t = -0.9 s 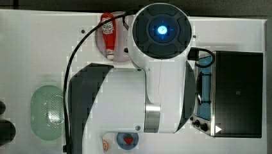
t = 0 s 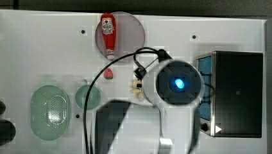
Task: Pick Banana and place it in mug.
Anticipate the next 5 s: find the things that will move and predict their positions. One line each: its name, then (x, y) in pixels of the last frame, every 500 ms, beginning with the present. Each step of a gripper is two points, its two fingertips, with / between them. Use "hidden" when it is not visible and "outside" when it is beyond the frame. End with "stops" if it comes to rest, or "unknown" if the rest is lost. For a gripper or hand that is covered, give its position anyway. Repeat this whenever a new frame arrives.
yellow peeled toy banana: (138, 90) hidden hidden hidden hidden hidden hidden hidden (87, 102) hidden hidden
gripper: (161, 98)/(143, 78) (150, 103)/(134, 94) (150, 96)/(133, 93) (149, 93)/(135, 91) (146, 95)/(139, 94) (150, 88)/(142, 87) (137, 94)/(127, 92) (103, 100)/(92, 97) (84, 106)/(76, 103) (96, 108)/(82, 101) (94, 107)/(76, 98)

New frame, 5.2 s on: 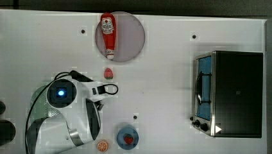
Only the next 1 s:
gripper: (96, 104)/(79, 94) (131, 87)/(114, 70) (184, 96)/(169, 69)

